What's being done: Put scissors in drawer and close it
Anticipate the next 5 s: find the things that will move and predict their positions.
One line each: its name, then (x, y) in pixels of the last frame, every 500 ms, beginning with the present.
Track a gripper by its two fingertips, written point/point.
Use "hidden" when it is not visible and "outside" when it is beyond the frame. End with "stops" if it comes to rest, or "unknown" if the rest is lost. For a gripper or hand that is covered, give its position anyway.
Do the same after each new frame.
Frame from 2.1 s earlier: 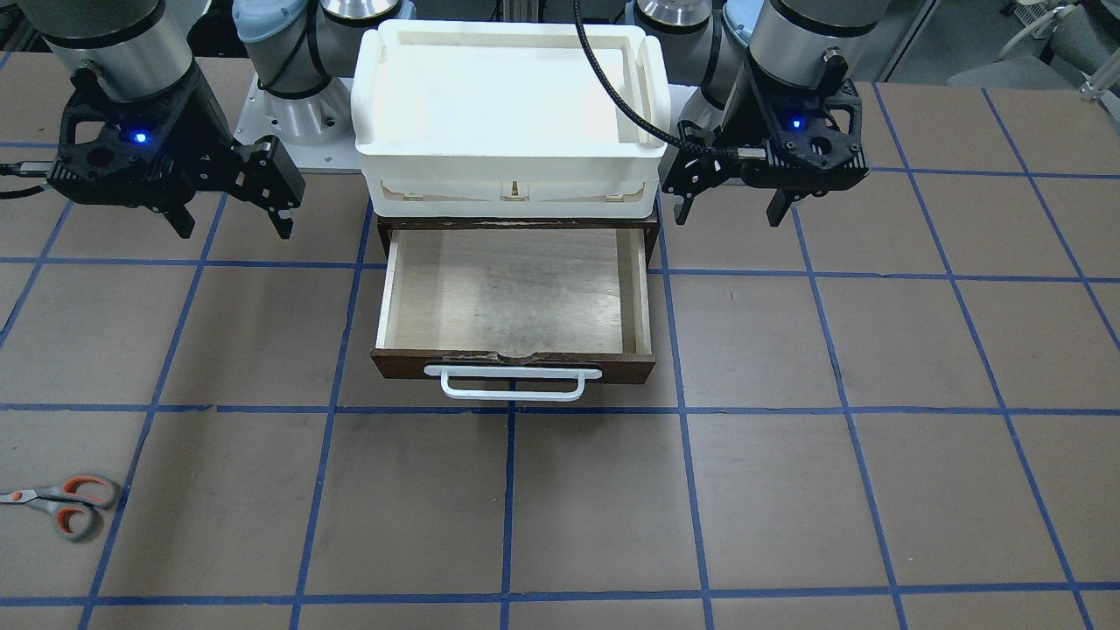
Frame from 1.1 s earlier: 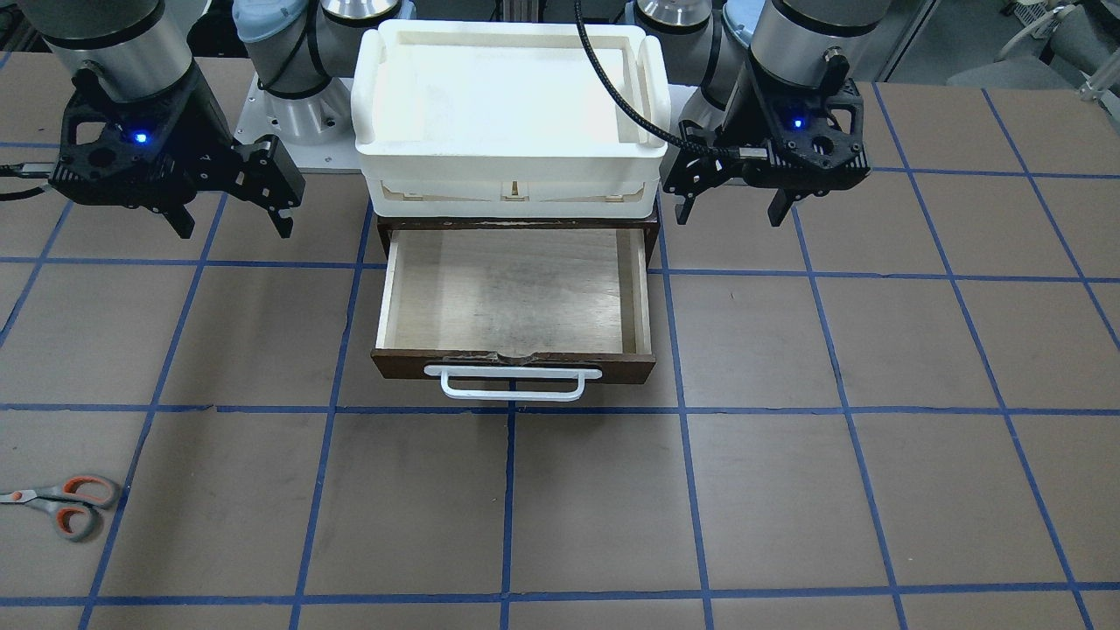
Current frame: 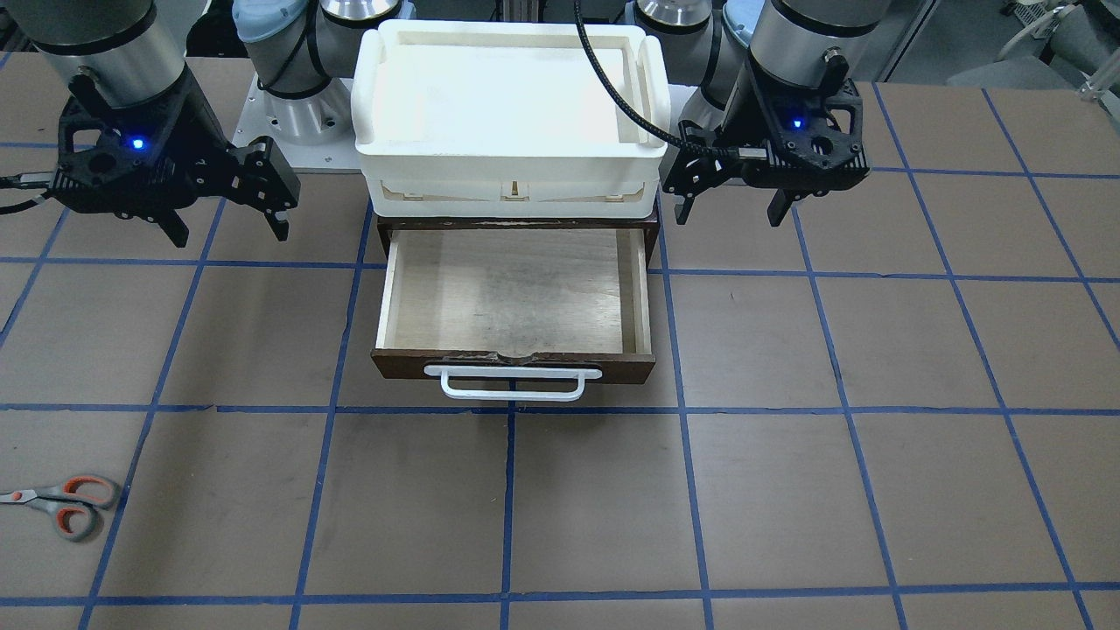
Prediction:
robot's right gripper: (302, 229)/(218, 235) (280, 234)/(195, 248) (204, 257)/(122, 289) (125, 317)/(57, 369) (97, 366)/(50, 429) (87, 383)/(63, 448) (89, 405)/(74, 468) (96, 419)/(83, 480) (105, 420)/(94, 481) stops

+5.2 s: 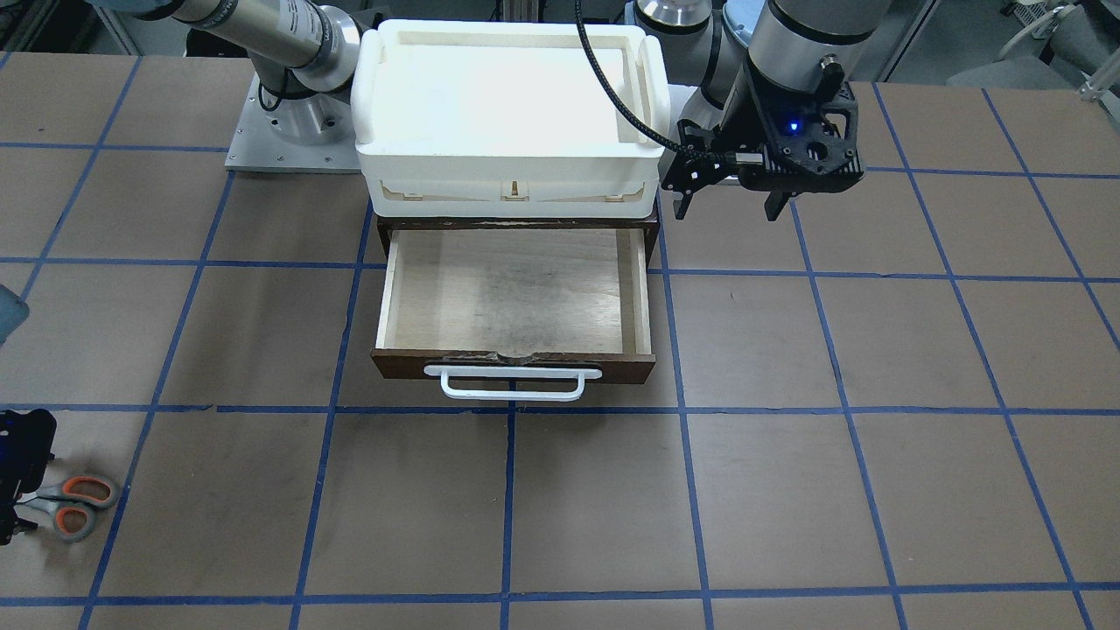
orange and grey scissors: (49, 504) (47, 498) (45, 491) (38, 471) (87, 431) (219, 382) (342, 337) (436, 310) (508, 290) (524, 291) (528, 305)
robot's right gripper: (108, 416)/(99, 472) (103, 425)/(99, 466) (96, 435)/(95, 453) (72, 428)/(69, 447) (88, 389)/(83, 409) (192, 345)/(189, 367) (345, 311)/(344, 332) (458, 270)/(460, 290) (499, 257)/(501, 276) (517, 254)/(518, 272) (523, 242)/(522, 290)

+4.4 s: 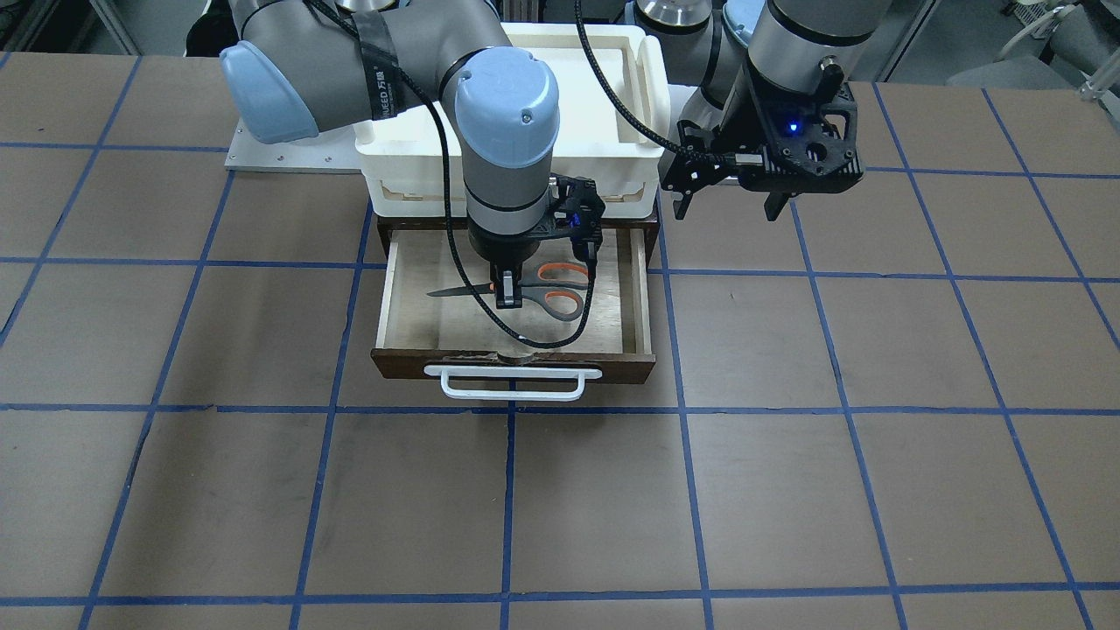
orange and grey scissors: (523, 289) (527, 302) (530, 311) (530, 311) (530, 311) (530, 311) (530, 311) hidden hidden hidden hidden
wooden drawer with white handle: (515, 308) (515, 308) (515, 308) (515, 308) (515, 308) (515, 308) (515, 308) (515, 297) (515, 281) (516, 265) (516, 254)
robot's left gripper: (768, 205)/(684, 206) (768, 205)/(685, 206) (768, 204)/(685, 205) (757, 237)/(674, 241) (687, 337)/(606, 341) (592, 416)/(517, 420) (565, 422)/(498, 423) (563, 377)/(497, 376) (567, 343)/(501, 341) (572, 300)/(510, 297) (569, 261)/(506, 257)
robot's right gripper: (514, 255)/(515, 273) (522, 245)/(523, 286) (515, 237)/(486, 297) (440, 254)/(362, 284) (342, 228)/(257, 231) (293, 201)/(205, 197) (285, 200)/(197, 194) (284, 202)/(196, 197) (281, 206)/(193, 197) (283, 190)/(197, 180) (287, 165)/(200, 156)

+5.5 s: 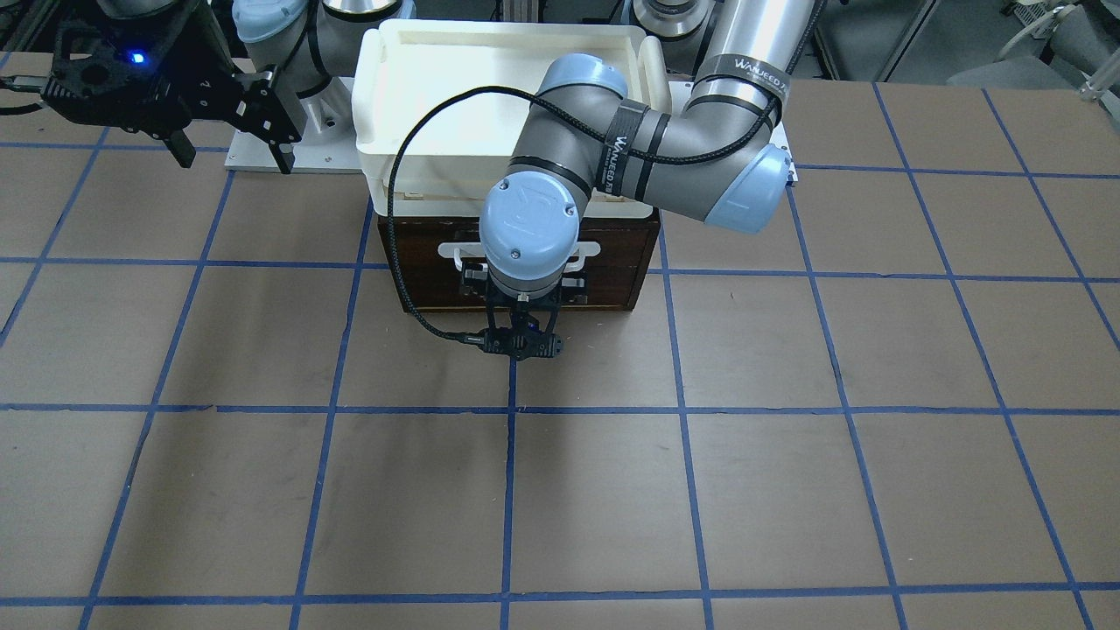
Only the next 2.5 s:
robot's left gripper: (571, 272)/(507, 268) (623, 297)/(548, 289) (692, 267)/(607, 262) (723, 264)/(639, 263) (726, 264)/(643, 262) (760, 235)/(675, 231)
robot's right gripper: (303, 165)/(219, 160) (302, 165)/(217, 160) (302, 166)/(218, 161) (306, 177)/(222, 172) (308, 192)/(225, 186) (309, 191)/(226, 185)

